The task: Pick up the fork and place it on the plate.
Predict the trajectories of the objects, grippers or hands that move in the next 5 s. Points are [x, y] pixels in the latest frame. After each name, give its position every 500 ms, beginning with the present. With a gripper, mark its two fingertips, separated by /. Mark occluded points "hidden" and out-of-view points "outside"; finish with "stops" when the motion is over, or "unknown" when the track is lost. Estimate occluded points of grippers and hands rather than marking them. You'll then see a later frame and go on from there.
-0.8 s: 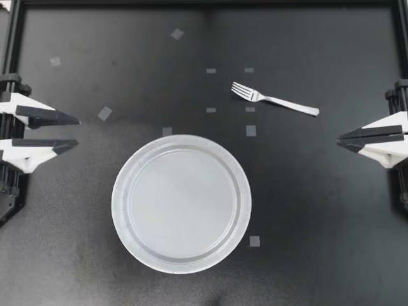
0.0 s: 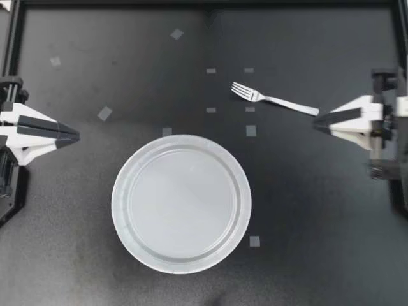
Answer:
silver fork: [275, 100] [275, 100] [275, 100] [275, 100] [275, 101] [274, 105] [237, 116] [176, 132] [139, 137] [124, 135] [118, 136]
robot's left gripper: [74, 136]/[74, 136] [82, 118]/[78, 154] [91, 122]/[88, 165] [98, 131]/[93, 174] [98, 141]/[91, 185] [97, 143]/[91, 186] [97, 144]/[90, 187] [134, 138]/[130, 181] [132, 126]/[128, 173] [138, 126]/[133, 172] [136, 146]/[136, 151]
robot's right gripper: [321, 123]/[322, 122] [290, 124]/[300, 97] [271, 113]/[281, 88] [266, 109]/[276, 89] [269, 110]/[279, 91] [273, 108]/[278, 98] [267, 81]/[269, 79] [164, 129]/[164, 126] [141, 131]/[141, 127] [123, 135]/[123, 131] [123, 135]/[123, 131]

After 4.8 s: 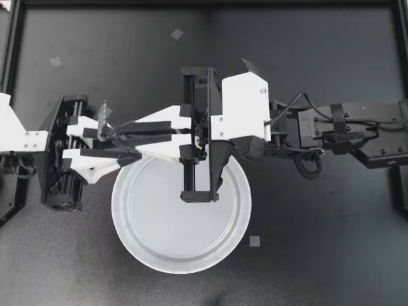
silver fork: [121, 136] [113, 136] [102, 150] [85, 206] [97, 211] [99, 214] [96, 217] [98, 220] [100, 228] stops
robot's left gripper: [136, 144]/[136, 151] [137, 151]/[137, 155] [103, 174]/[103, 178] [57, 227]/[58, 230] [68, 231]/[69, 234] [74, 233]/[75, 236] [69, 241]/[70, 244] [65, 230]/[79, 260] [87, 214]/[91, 249] [126, 188]/[111, 237] [111, 171]/[94, 222]
robot's right gripper: [123, 135]/[123, 131] [126, 162]/[128, 113] [196, 170]/[198, 107] [202, 165]/[206, 109] [203, 163]/[209, 110] [203, 164]/[209, 112] [203, 165]/[209, 113] [203, 165]/[209, 113] [202, 165]/[208, 113] [201, 176]/[199, 123] [197, 175]/[195, 143]

